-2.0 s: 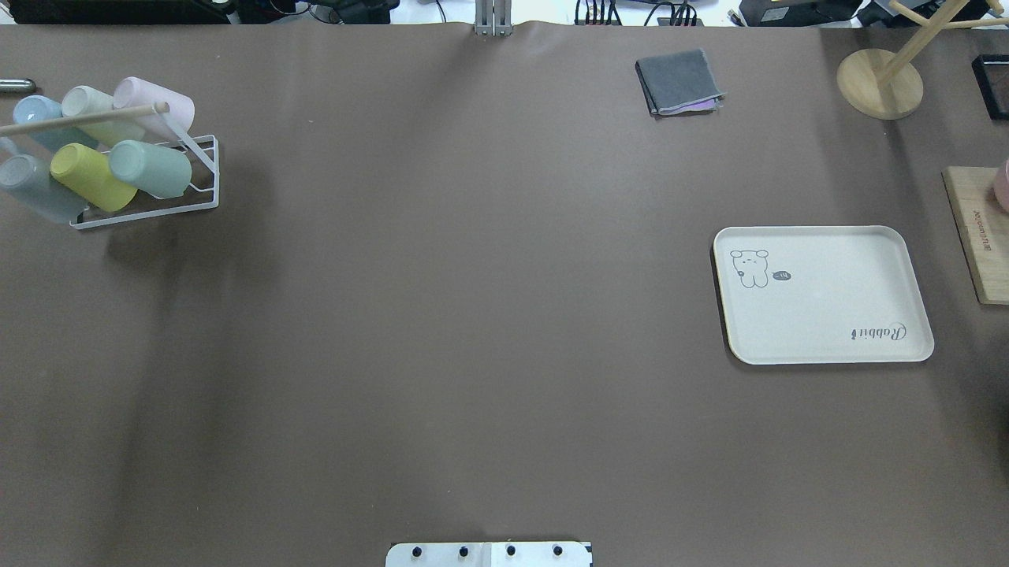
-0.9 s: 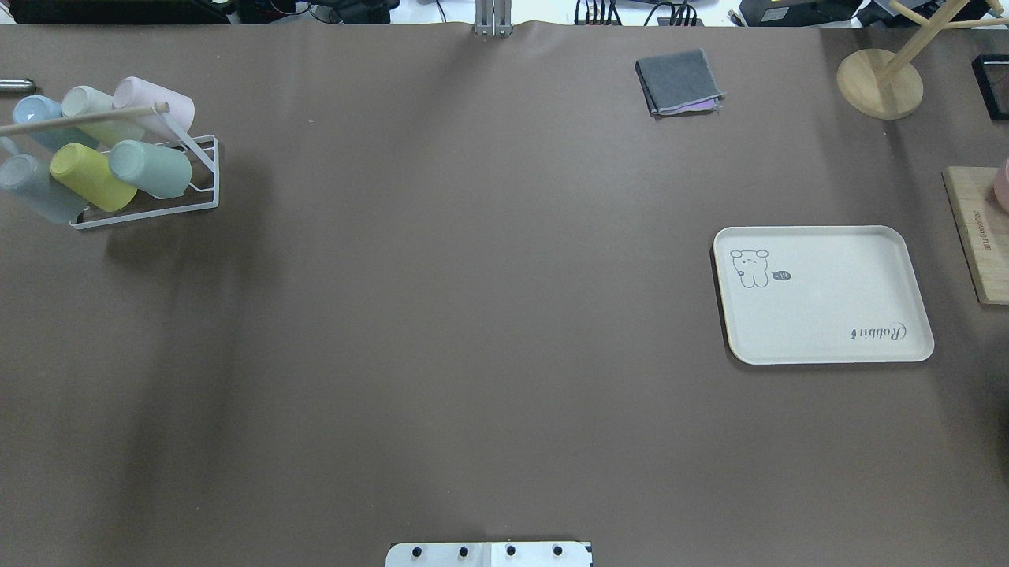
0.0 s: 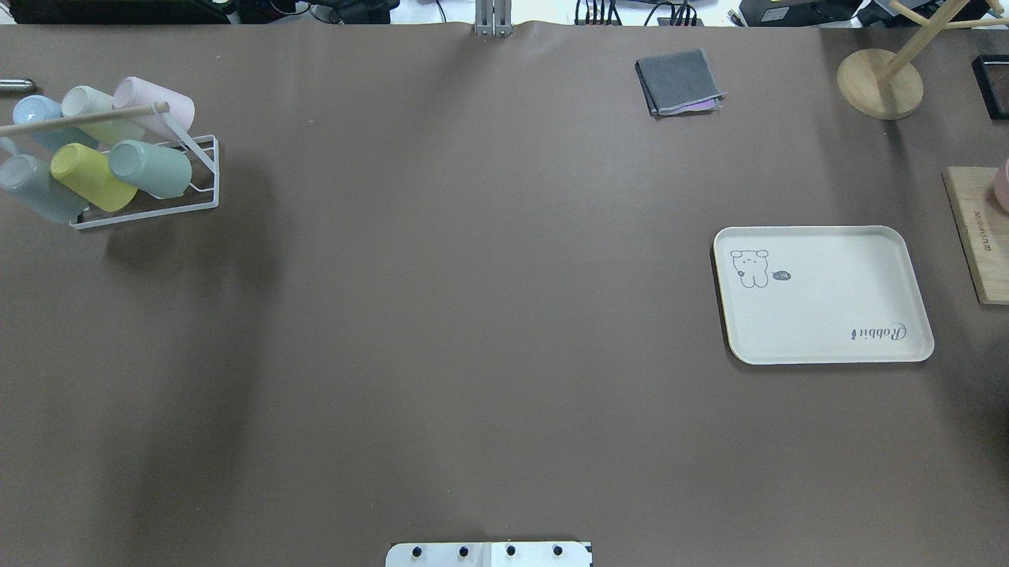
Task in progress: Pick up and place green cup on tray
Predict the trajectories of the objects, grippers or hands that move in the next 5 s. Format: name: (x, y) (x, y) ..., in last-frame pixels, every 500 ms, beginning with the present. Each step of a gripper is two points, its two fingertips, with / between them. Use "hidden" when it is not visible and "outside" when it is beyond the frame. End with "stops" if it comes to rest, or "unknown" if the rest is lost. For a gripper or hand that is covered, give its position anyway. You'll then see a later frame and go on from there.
white rabbit tray: (821, 294) (821, 294) (821, 294) (821, 294) (821, 294) (821, 294) (821, 294) (815, 290) (804, 284) (777, 270) (692, 228)
robot's left gripper: outside outside outside outside outside outside outside outside/(13, 126) (79, 72)/(65, 140) (134, 119)/(90, 167) (153, 153)/(100, 191)
robot's right gripper: outside outside (960, 256)/outside (927, 270)/(984, 279) (910, 276)/(965, 282) (896, 279)/(942, 284) (897, 281)/(917, 284) (902, 281)/(908, 282) (902, 276)/(905, 276) (877, 251)/(880, 251) (796, 200)/(798, 200)

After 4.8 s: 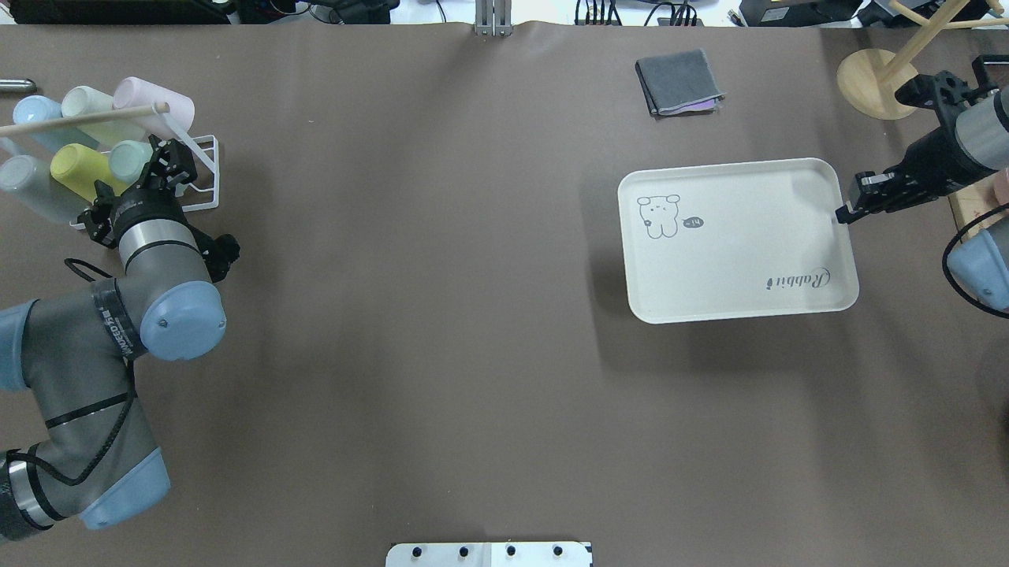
white rabbit tray: (736, 241) (616, 205) (550, 216) (499, 258) (475, 313) (477, 333) (483, 320) stops
robot's left gripper: (153, 143)/(103, 184) (153, 163)/(97, 197) (161, 165)/(103, 194) (173, 163)/(116, 190) (172, 164)/(117, 190) (169, 159)/(114, 185) (167, 154)/(112, 180) (164, 153)/(109, 180) (169, 154)/(115, 180) (171, 153)/(118, 178) (164, 147)/(125, 166)
robot's right gripper: (837, 219)/(839, 219) (717, 184)/(719, 184) (645, 196)/(648, 196) (604, 242)/(606, 242) (574, 288)/(576, 288) (572, 309)/(575, 309) (582, 299)/(585, 299) (586, 295)/(589, 296) (588, 296)/(591, 296) (581, 292)/(597, 294) (610, 254)/(655, 263)

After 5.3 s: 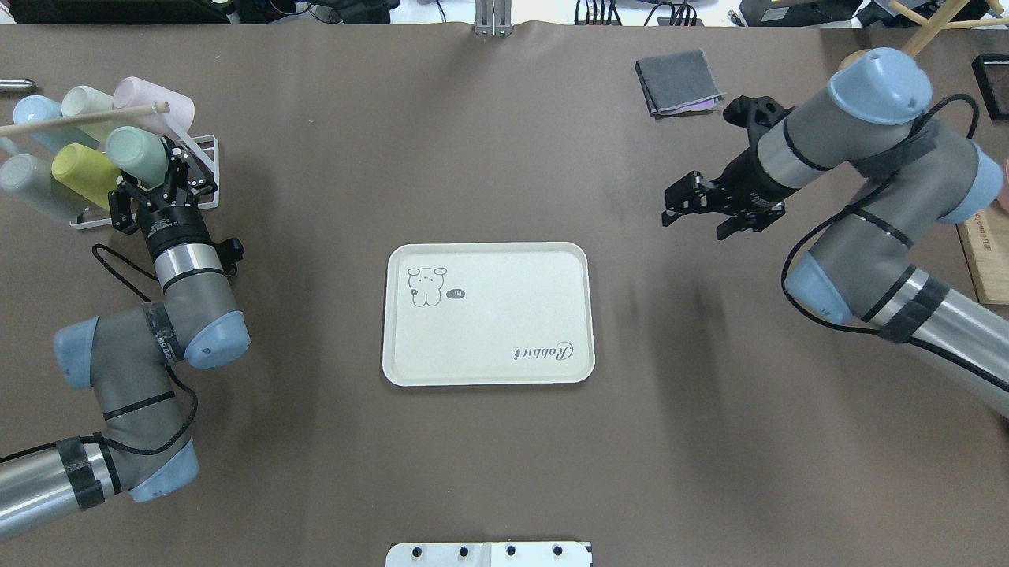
green cup: (142, 156) (136, 147) (125, 142) (114, 136) (99, 124) (129, 117) (182, 136) (225, 150) (294, 172) (373, 203) (418, 230)
robot's left gripper: (165, 142)/(126, 161) (162, 135)/(122, 153) (153, 131)/(110, 147) (144, 123)/(99, 137) (130, 109)/(85, 124) (160, 104)/(127, 123) (209, 122)/(193, 147) (235, 125)/(241, 161) (286, 152)/(308, 194) (373, 164)/(400, 209) (401, 231)/(431, 266)
robot's right gripper: (661, 224)/(711, 236) (802, 183)/(863, 186) (981, 199)/outside outside outside outside stops

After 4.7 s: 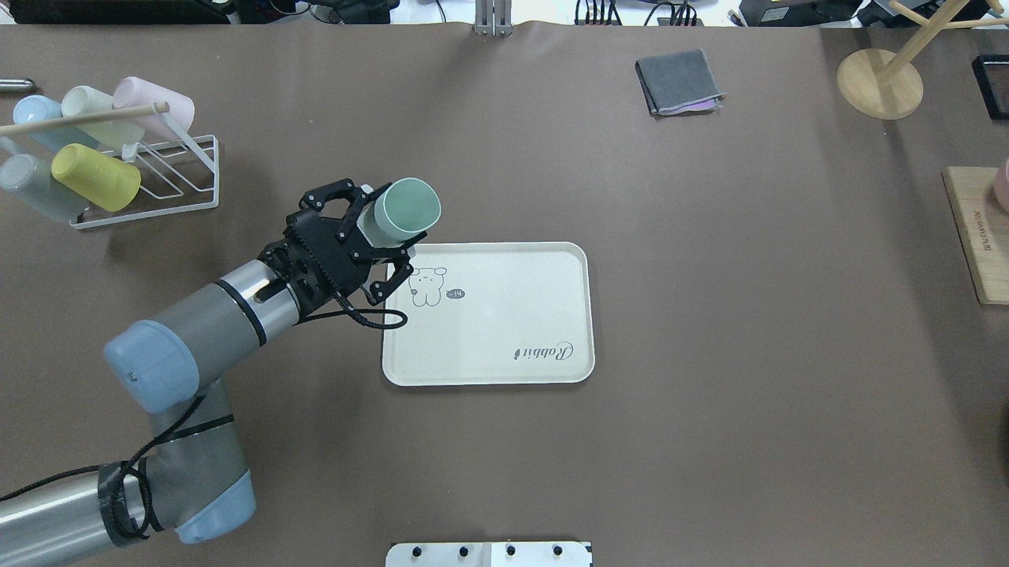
green cup: (399, 214) (428, 238) (457, 261) (488, 284) (500, 286) (500, 283) (471, 287) (451, 290) stops
robot's left gripper: (390, 188)/(419, 230) (408, 241)/(439, 274) (445, 249)/(474, 280) (483, 269)/(507, 303) (495, 271)/(518, 305) (492, 268)/(514, 302) (452, 260)/(482, 308) (431, 265)/(461, 313) (433, 264)/(463, 313) (431, 256)/(462, 309) (388, 202)/(423, 255)

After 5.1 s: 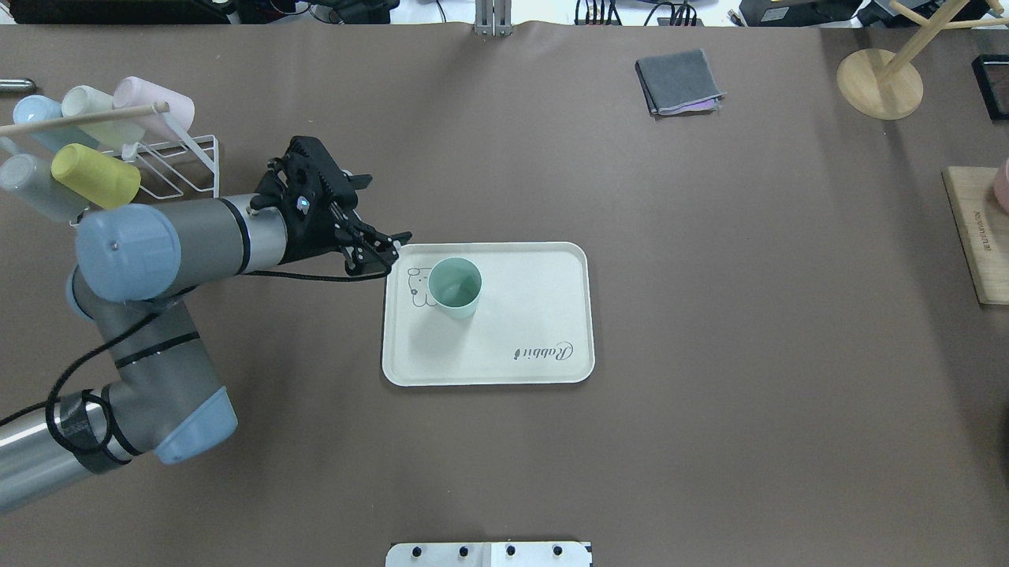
robot's left gripper: (371, 185)/(407, 237) (236, 78)/(276, 138) (7, 2)/(63, 61) outside outside outside outside outside stops

